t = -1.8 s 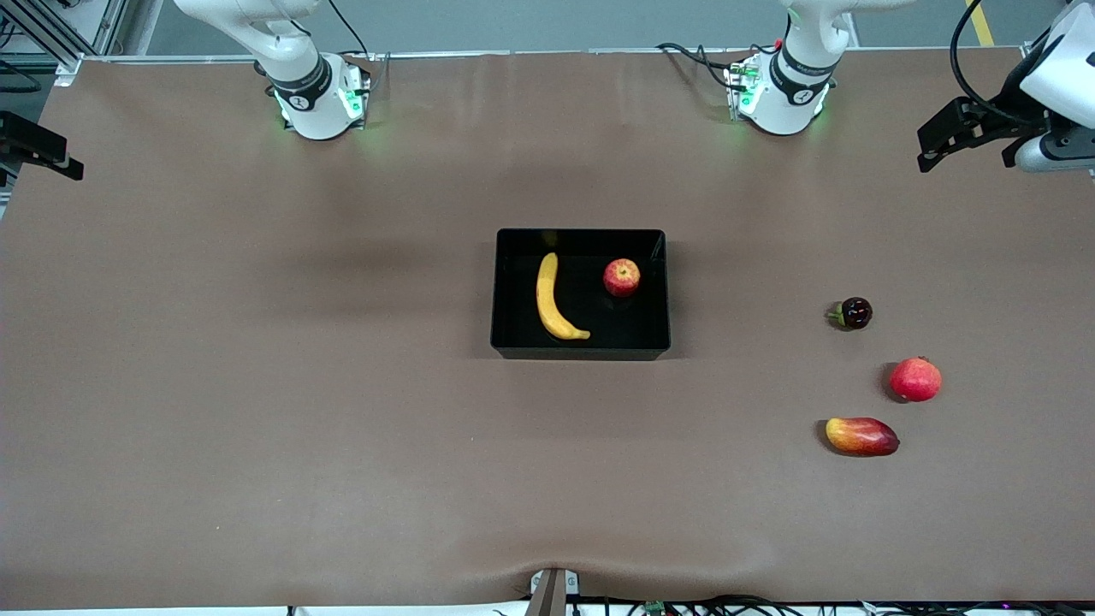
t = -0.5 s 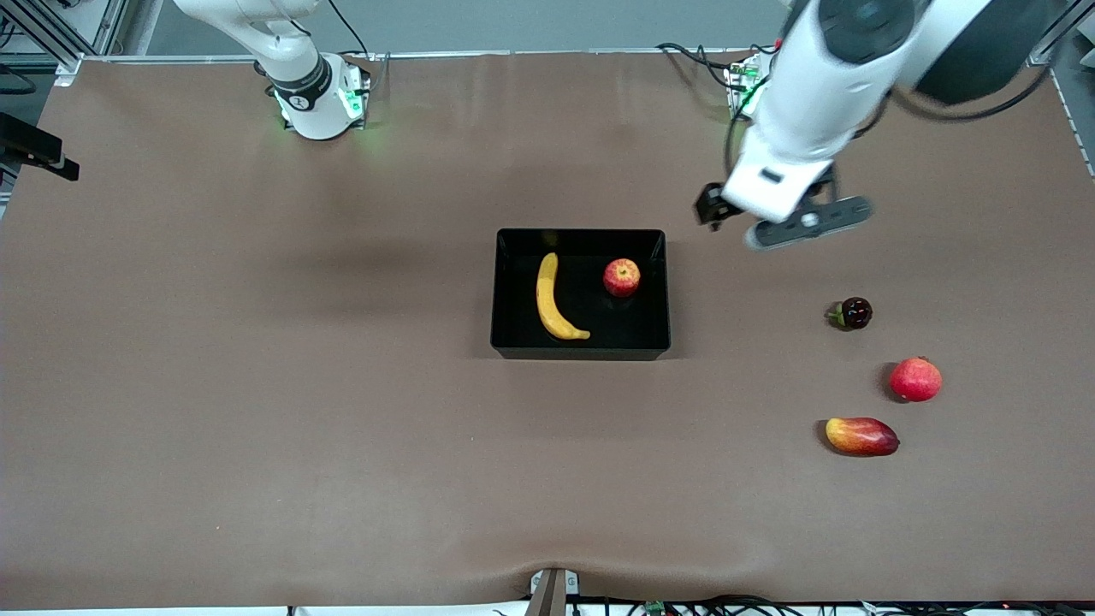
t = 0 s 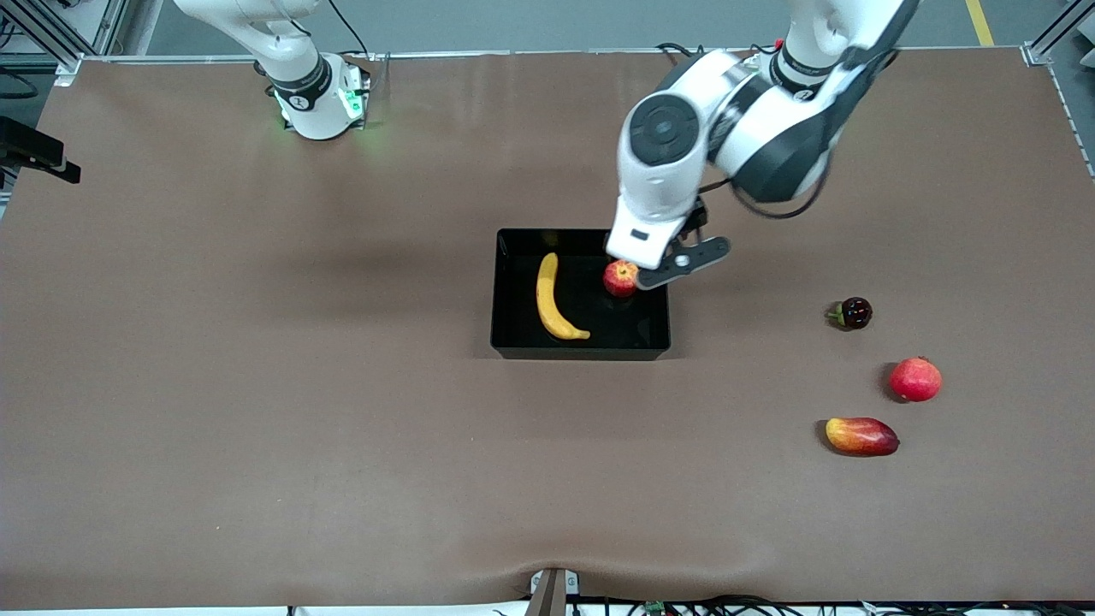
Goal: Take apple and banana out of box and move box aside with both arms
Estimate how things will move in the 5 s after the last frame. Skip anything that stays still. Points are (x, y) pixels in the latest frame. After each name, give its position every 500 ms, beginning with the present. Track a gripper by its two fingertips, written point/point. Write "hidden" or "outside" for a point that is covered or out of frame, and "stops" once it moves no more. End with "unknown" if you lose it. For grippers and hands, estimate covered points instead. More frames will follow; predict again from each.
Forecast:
red apple: (621, 277) hidden hidden hidden (623, 279) (667, 305) (729, 328) (791, 350) (849, 372) stops
robot's left gripper: (626, 258)/(678, 236) (604, 288)/(647, 266) (610, 289)/(649, 269) (608, 289)/(644, 268) (603, 300)/(634, 282) (646, 327)/(687, 308) (793, 363)/(836, 347) (815, 375)/(852, 362) (834, 383)/(870, 372) (830, 385)/(875, 372) (851, 377)/(908, 362)

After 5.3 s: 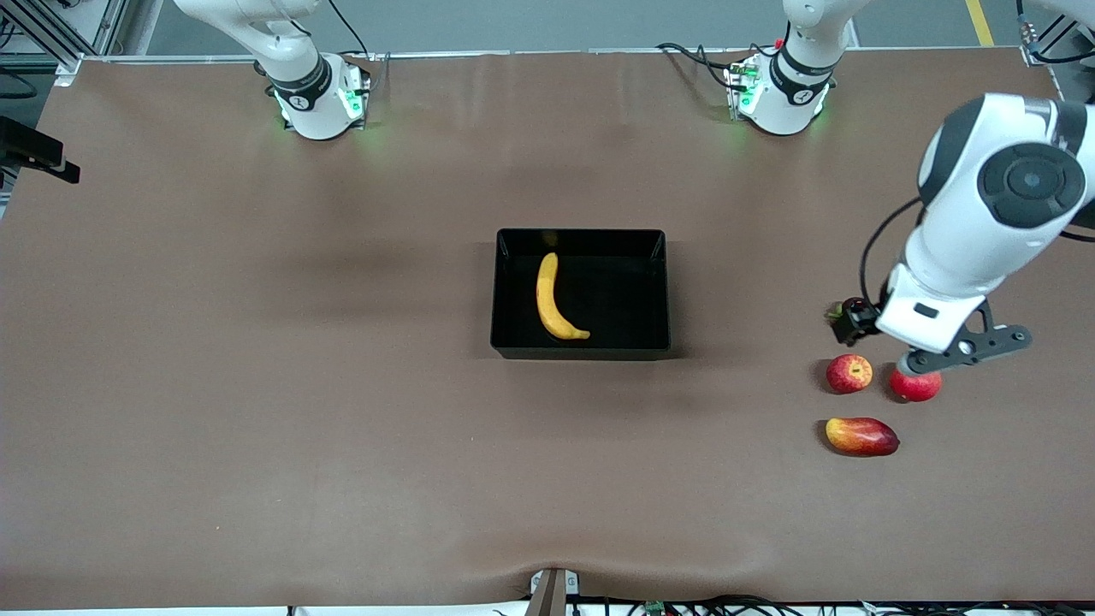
yellow banana: (554, 299) (554, 299) (554, 299) (554, 299) (554, 299) (554, 299) (563, 296) (573, 292) (659, 314) (758, 341) hidden
robot's left gripper: (846, 341)/(910, 324) (655, 279)/(716, 276) (543, 276)/(594, 271) (510, 294)/(554, 289) (520, 309)/(564, 302) (523, 313)/(562, 307) (530, 317)/(548, 314) (539, 300)/(560, 294) (661, 340)/(684, 335) (738, 371)/(759, 370) (744, 364)/(764, 367)
robot's right gripper: (4, 181)/(76, 176) (4, 181)/(76, 176) (4, 181)/(76, 176) (3, 181)/(76, 176) outside/(68, 176) (4, 186)/(75, 182) (36, 230)/(100, 228) (104, 243)/(161, 233) (261, 270)/(318, 265) (408, 278)/(459, 277) (463, 299)/(509, 297)

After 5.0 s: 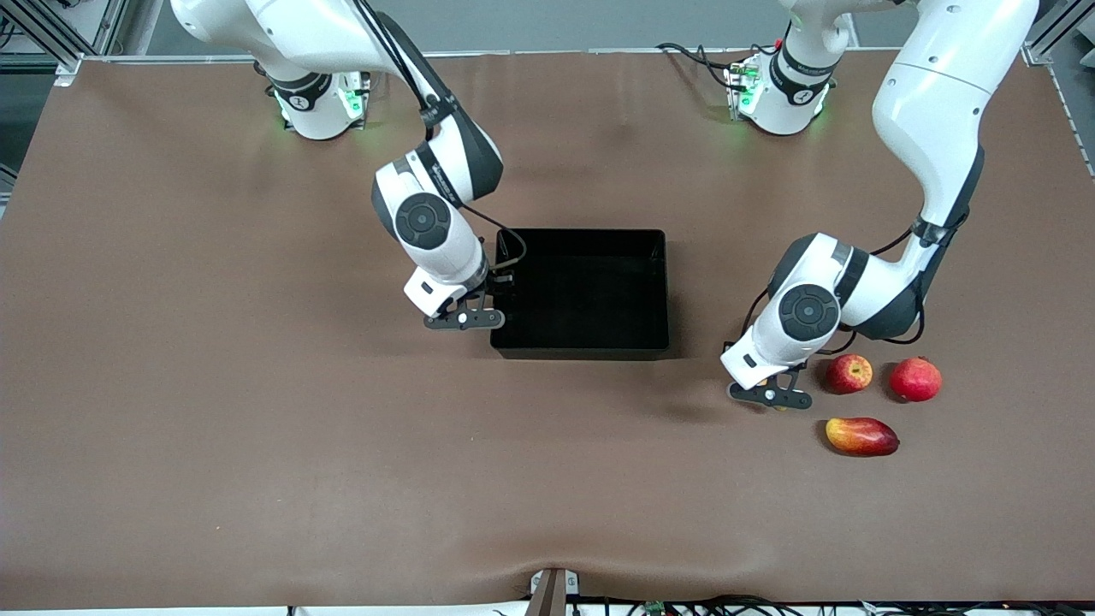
black box: (580, 294) (579, 294) (561, 300) (526, 314) (381, 320) (258, 310) (236, 315) stops
robot's left gripper: (743, 365)/(763, 368) (769, 376)/(788, 379) (765, 375)/(793, 380) (783, 376)/(837, 378) (866, 325)/(936, 318) (897, 270)/(974, 261) (927, 217)/(1003, 208) (931, 209)/(1005, 199) (928, 205)/(1003, 195) stops
robot's right gripper: (462, 298)/(509, 295) (475, 303)/(500, 301) (493, 301)/(496, 301) (438, 309)/(441, 310) (290, 319)/(293, 320) (168, 318)/(171, 318) (152, 320)/(155, 320) (121, 328)/(149, 321) (9, 351)/(73, 327) outside/(63, 279) (8, 213)/(76, 197)

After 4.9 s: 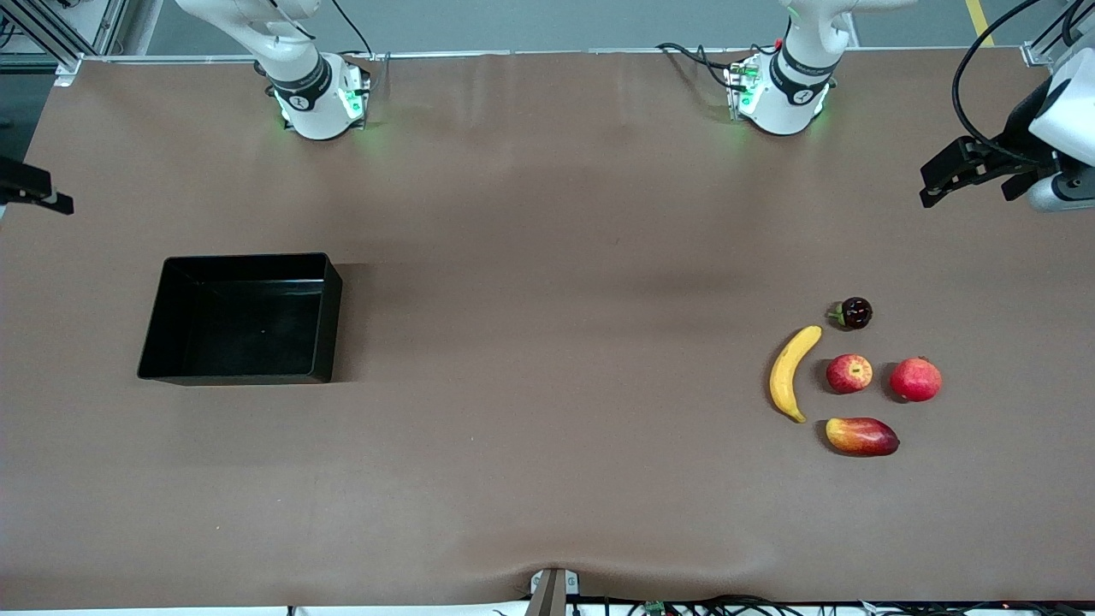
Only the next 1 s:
robot's right gripper: (1, 225)/(70, 207) (61, 156)/(130, 155) (31, 173)/(104, 174)

